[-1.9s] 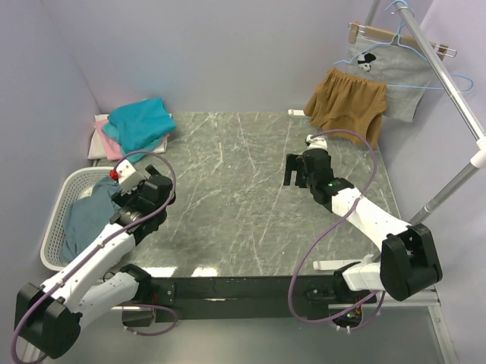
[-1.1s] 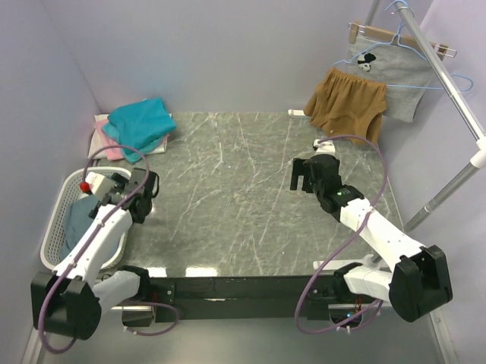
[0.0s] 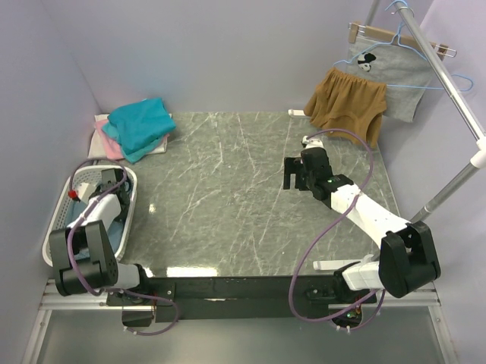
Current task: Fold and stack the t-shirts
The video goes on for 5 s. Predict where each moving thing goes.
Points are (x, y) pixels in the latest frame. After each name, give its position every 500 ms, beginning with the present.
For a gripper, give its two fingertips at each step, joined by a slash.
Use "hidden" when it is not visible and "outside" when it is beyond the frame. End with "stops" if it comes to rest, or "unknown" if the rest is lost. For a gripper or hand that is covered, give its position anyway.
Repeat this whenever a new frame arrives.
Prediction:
grey-blue t-shirt: (95, 218) (100, 185) (106, 145) (193, 163) (263, 208) (265, 209) (265, 209) (271, 195) (277, 189) stops
robot's left gripper: (115, 216)/(116, 215) (104, 186)/(104, 186) (97, 120)/(97, 120) (218, 164)/(225, 164) (208, 177)/(230, 174) (205, 197)/(226, 192) (224, 204)/(224, 204) (220, 172)/(223, 172) (226, 185)/(233, 184) (224, 190)/(238, 188) (220, 190)/(237, 187)
robot's right gripper: (287, 180)/(311, 179) (281, 179)/(305, 178) (279, 183)/(302, 182) (285, 180)/(309, 181) (275, 179)/(297, 176) (255, 209)/(276, 199) (276, 200)/(276, 200) (282, 162)/(282, 162) (293, 153)/(315, 156) (278, 173)/(300, 178) (268, 196)/(277, 198)

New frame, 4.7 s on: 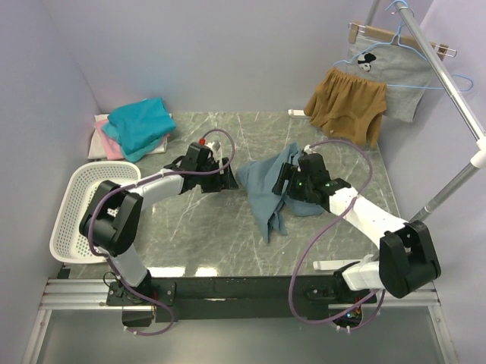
grey-blue t-shirt: (279, 189) (279, 189) (270, 186) (267, 185) (268, 185) (270, 185) (270, 184) (261, 166) (246, 183) (244, 207) (247, 207)
robot's left gripper: (221, 190)/(238, 187) (220, 190)/(236, 187) (202, 183)/(222, 178) (199, 176)/(219, 170) (211, 185)/(230, 179) (227, 177)/(244, 172) (231, 177)/(232, 177) (203, 143)/(204, 143) (156, 140)/(158, 140) (193, 189)/(194, 189) (168, 174)/(191, 165)
robot's right gripper: (273, 189)/(294, 195) (266, 195)/(266, 195) (228, 160)/(228, 160) (227, 155)/(242, 156) (275, 161)/(295, 159) (279, 175)/(299, 173) (292, 171)/(292, 171) (308, 153)/(308, 153) (331, 155)/(331, 155) (281, 149)/(281, 149) (289, 145)/(301, 147)

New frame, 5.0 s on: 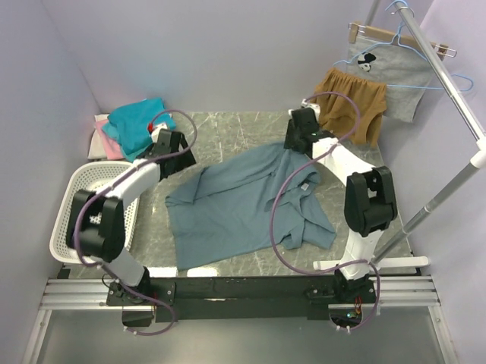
robot's left gripper: (167, 172)/(190, 162) (178, 191)/(199, 182) (176, 197)/(196, 189) (179, 195)/(197, 188) (189, 190)/(189, 190) (150, 174)/(167, 162) (153, 184)/(173, 169) (162, 200)/(181, 185) (162, 197)/(178, 184) (169, 192)/(175, 187) (170, 193)/(170, 193)
robot's right gripper: (291, 144)/(305, 146) (291, 162)/(311, 165) (285, 172)/(303, 176) (284, 176)/(302, 179) (287, 176)/(303, 180) (289, 178)/(297, 180) (283, 181)/(292, 184) stops

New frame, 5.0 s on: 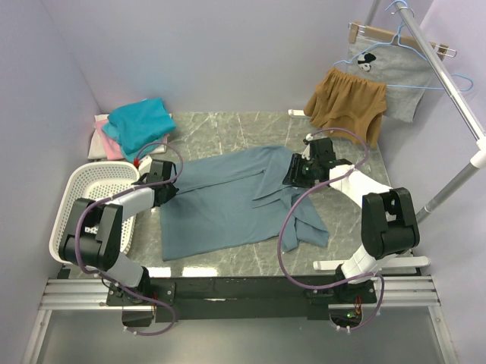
grey-blue t-shirt: (239, 201) (239, 201) (241, 199) (241, 199) (241, 199) (241, 199) (241, 197) (241, 193) (241, 187) (240, 198) (237, 218)
robot's left gripper: (170, 194)/(170, 193) (169, 190)/(169, 190) (169, 175)/(169, 175) (172, 175)/(172, 175) (173, 174)/(174, 174) (174, 174)/(174, 174) (172, 169)/(172, 169) (153, 146)/(153, 146) (123, 134)/(123, 134) (71, 135)/(71, 135) (104, 135)/(104, 135)
robot's right gripper: (283, 182)/(292, 184) (285, 182)/(293, 184) (286, 183)/(296, 185) (283, 182)/(296, 185) (289, 178)/(301, 183) (292, 174)/(293, 174) (305, 148)/(305, 148) (322, 136)/(322, 136) (354, 127)/(354, 127) (411, 155)/(411, 155) (370, 129)/(370, 129)

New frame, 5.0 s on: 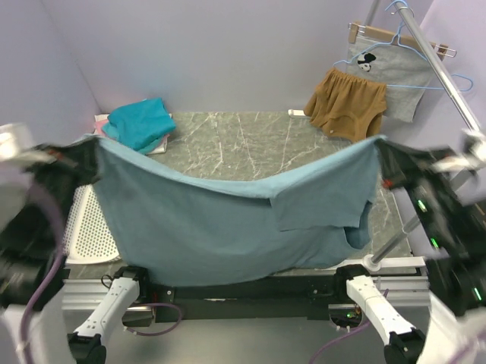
grey-blue t-shirt: (237, 218) (239, 207) stops
robot's left gripper: (97, 135)/(97, 135) (150, 148)/(150, 148) (169, 152)/(169, 152) (164, 170)/(164, 170) (170, 175)/(170, 175) stops
robot's right gripper: (377, 133)/(377, 133) (316, 145)/(316, 145) (317, 135)/(317, 135) (314, 147)/(321, 150) (318, 167)/(328, 171) (310, 176)/(318, 179) (309, 179)/(316, 182) (308, 181)/(315, 184) (310, 179)/(310, 179) (313, 164)/(313, 164) (311, 188)/(312, 189)

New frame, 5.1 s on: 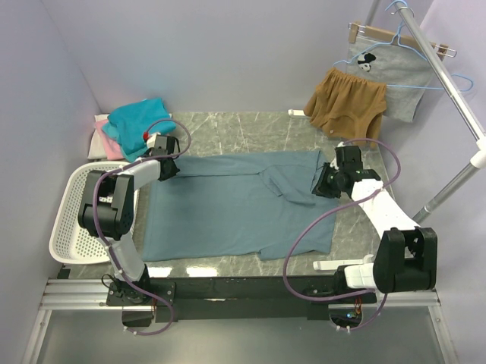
robot's left gripper: (169, 174)/(169, 174) (167, 174)/(167, 174) (167, 174)/(167, 174) (167, 174)/(167, 174) (167, 174)/(167, 174) (167, 175)/(167, 175) (167, 174)/(167, 174) (164, 175)/(164, 175) (160, 177)/(160, 177) (161, 183)/(161, 183) (147, 181)/(162, 174)
robot's right gripper: (313, 191)/(316, 193) (297, 177)/(303, 179) (271, 186)/(277, 185) (273, 190)/(278, 189) (275, 190)/(278, 189) (276, 189)/(276, 189) (266, 194)/(266, 194) (279, 184)/(292, 183) (291, 169)/(302, 171) (292, 166)/(303, 170) (294, 166)/(306, 170)

